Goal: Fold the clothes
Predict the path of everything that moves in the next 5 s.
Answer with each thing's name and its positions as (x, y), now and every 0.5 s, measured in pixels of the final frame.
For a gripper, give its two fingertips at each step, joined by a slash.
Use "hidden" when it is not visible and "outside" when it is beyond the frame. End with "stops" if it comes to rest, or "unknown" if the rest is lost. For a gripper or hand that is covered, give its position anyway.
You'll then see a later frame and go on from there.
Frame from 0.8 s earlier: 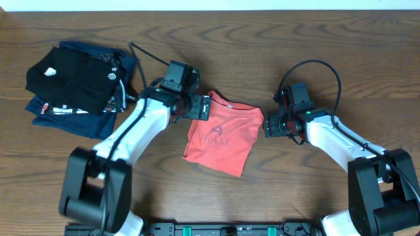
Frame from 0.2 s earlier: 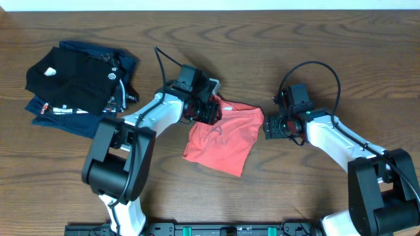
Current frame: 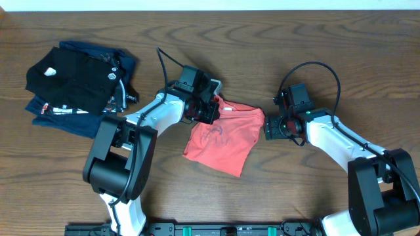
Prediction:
red folded t-shirt: (224, 135) (169, 82) (93, 62) (78, 77) stops
robot's left gripper: (217, 115)/(218, 115) (154, 61)/(155, 61) (57, 56)/(60, 54) (23, 90)/(48, 66) (42, 54)/(70, 35) (157, 88)/(186, 86) (137, 123)/(171, 121) (86, 146)/(130, 144) (80, 157)/(124, 155) stops
robot's right gripper: (265, 130)/(286, 128) (265, 131)/(287, 130) (265, 132)/(288, 131) (265, 133)/(288, 132) (262, 131)/(290, 129) (257, 113)/(284, 112) (301, 100)/(334, 105) (319, 140)/(356, 143) (314, 166)/(350, 171) (314, 166)/(350, 171) (313, 144)/(350, 146)

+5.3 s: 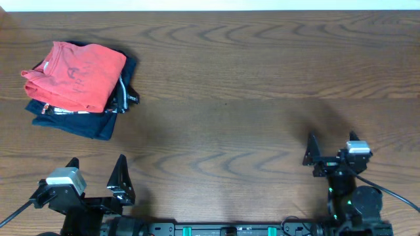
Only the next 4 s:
robot's left gripper: (80, 157)/(124, 155) (81, 157)/(125, 154) (81, 157)/(125, 154) (81, 157)/(125, 154) (81, 157)/(125, 154) (89, 160)/(128, 152) (104, 138)/(137, 130) stops
robot's right gripper: (311, 133)/(348, 132) (303, 134)/(338, 131) stops

